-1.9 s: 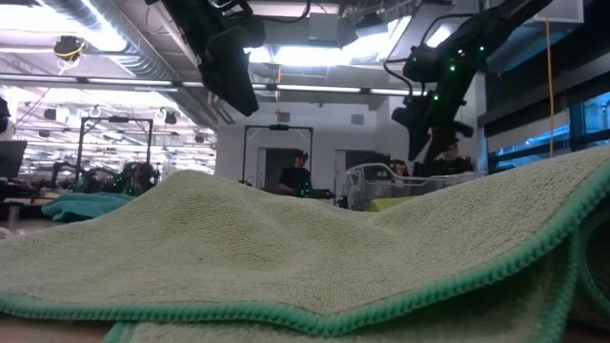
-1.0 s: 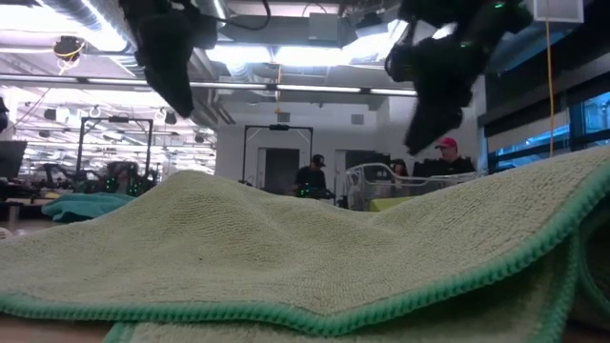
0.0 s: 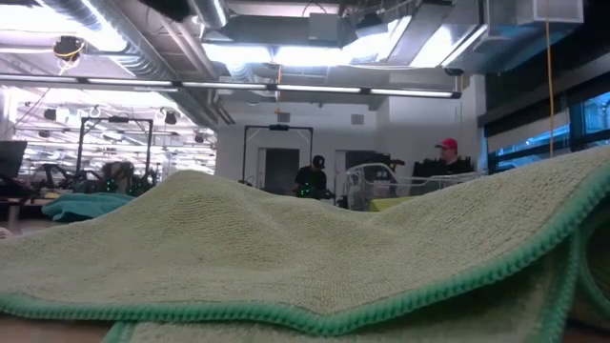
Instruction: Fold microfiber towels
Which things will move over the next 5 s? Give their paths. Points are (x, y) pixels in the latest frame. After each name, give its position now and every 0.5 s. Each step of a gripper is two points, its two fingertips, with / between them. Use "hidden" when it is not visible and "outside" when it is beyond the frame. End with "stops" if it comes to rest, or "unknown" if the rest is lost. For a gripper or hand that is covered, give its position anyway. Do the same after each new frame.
light green microfiber towel: (334, 259) (333, 261) (330, 263) (326, 265) (329, 261) (344, 239) (356, 209) (336, 186) (294, 154) (297, 100) (312, 100)
robot's left gripper: (187, 13)/outside (31, 137)/outside (41, 239)/outside (29, 271)/outside outside (41, 257)/(40, 258) (179, 90)/(179, 90) outside outside outside outside
robot's right gripper: outside outside outside outside outside outside (584, 37)/(583, 37) (429, 23)/(429, 23) outside outside outside

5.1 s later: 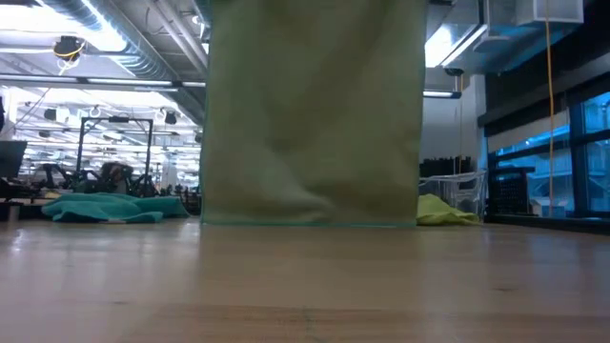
light green microfiber towel: (315, 100) (322, 108) (328, 116) (323, 127) (315, 144) (294, 170) (288, 171) (295, 169) (304, 163) (307, 153) (310, 143)
robot's left gripper: outside outside outside outside (98, 11)/(98, 11) (152, 73)/(152, 73) (166, 63)/(166, 63) (189, 92)/(189, 92) (166, 49)/(166, 49) (176, 55)/(176, 55) outside
robot's right gripper: outside outside outside outside (531, 26)/(530, 26) (435, 78)/(435, 78) (424, 84)/(424, 84) (435, 128)/(435, 128) (481, 41)/(481, 41) (461, 89)/(461, 89) outside

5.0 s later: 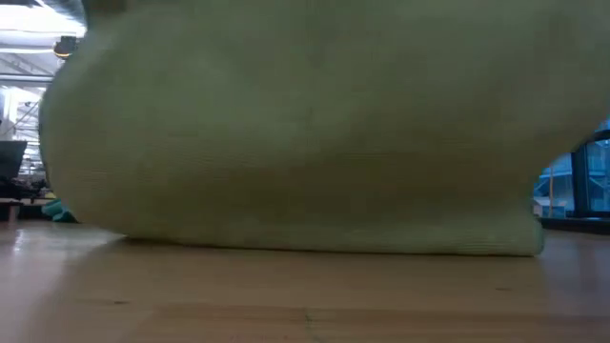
light green microfiber towel: (310, 143) (304, 162) (299, 181) (296, 199) (297, 217) (297, 234) stops
robot's left gripper: outside outside (174, 77)/(174, 77) (180, 129)/(180, 129) (192, 137)/(192, 137) (195, 143)/(197, 142) (181, 100)/(181, 100) (190, 100)/(192, 102) (188, 110)/(191, 112) (183, 139)/(187, 142) (191, 137)/(195, 139)
robot's right gripper: outside (554, 5)/(553, 5) (480, 126)/(480, 127) (452, 164)/(452, 164) (440, 176)/(440, 176) (441, 178)/(441, 176) (464, 151)/(458, 150) (477, 171)/(471, 170) (434, 207)/(434, 210) (421, 210)/(425, 214) (420, 220)/(425, 225)

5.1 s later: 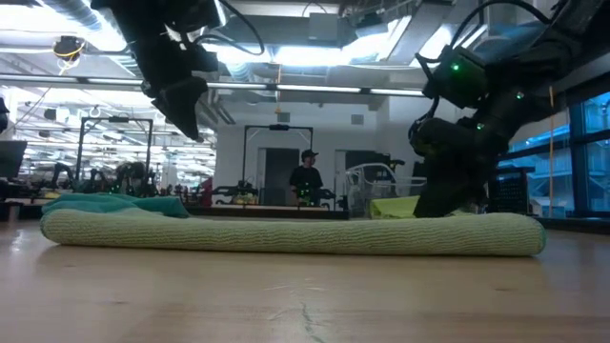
robot's left gripper: (192, 137)/(196, 139) (192, 137)/(196, 139) (192, 137)/(195, 139) (192, 137)/(195, 139) (190, 146)/(193, 146) (160, 179)/(164, 176) (136, 186)/(141, 175) (129, 215)/(139, 204) (133, 229)/(144, 218) (154, 222)/(164, 211) (160, 218)/(165, 211)
robot's right gripper: (416, 217)/(421, 222) (417, 224)/(422, 230) (415, 223)/(417, 225) (409, 218)/(410, 220) (402, 195)/(403, 196) stops

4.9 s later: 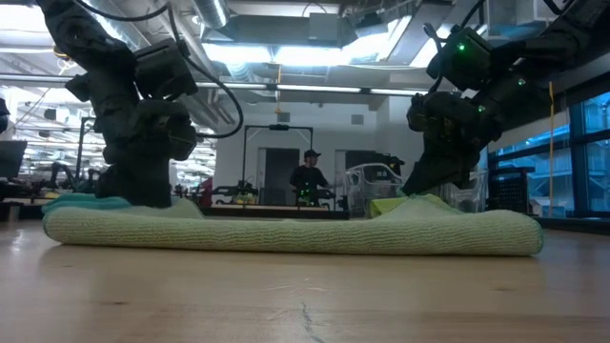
light green microfiber towel: (303, 231) (303, 231) (297, 228) (295, 214) (297, 215) (301, 224) (303, 231) stops
robot's left gripper: (159, 220)/(167, 210) (162, 214)/(163, 213) (178, 183)/(178, 183) (193, 147)/(193, 147) (199, 159)/(199, 159) (197, 175)/(199, 170) (201, 171)/(205, 163) (194, 178)/(197, 171) (180, 226)/(184, 224) (229, 141)/(232, 136) (276, 110)/(279, 100)
robot's right gripper: (404, 192)/(404, 193) (404, 192)/(404, 193) (405, 193)/(405, 193) (428, 177)/(428, 177) (437, 182)/(437, 182) (434, 179)/(436, 183) (434, 179)/(437, 183) (434, 178)/(436, 183) (434, 178)/(436, 183) (412, 149)/(413, 153) (404, 134)/(403, 137)

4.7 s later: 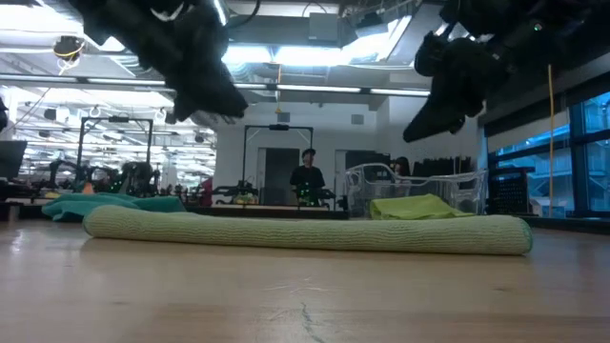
light green microfiber towel: (305, 232) (305, 232) (305, 232) (305, 232) (295, 233) (305, 257) (290, 261) (281, 264) stops
robot's left gripper: (243, 116)/(246, 108) (303, 118)/(307, 108) (419, 115)/(426, 111) (433, 211)/(446, 211) (403, 266)/(416, 268) (308, 326)/(319, 330) (244, 188)/(253, 182) (350, 78)/(367, 50) (424, 25)/outside (416, 88)/(452, 50) (446, 10)/outside
robot's right gripper: (404, 136)/(404, 140) (419, 148)/(418, 151) (486, 163)/(484, 165) (484, 147)/(483, 149) (484, 147)/(483, 150) (486, 146)/(484, 149) (495, 141)/(490, 144) (527, 127)/(515, 133) (581, 57)/(552, 74) outside/(536, 96) outside/(577, 122)

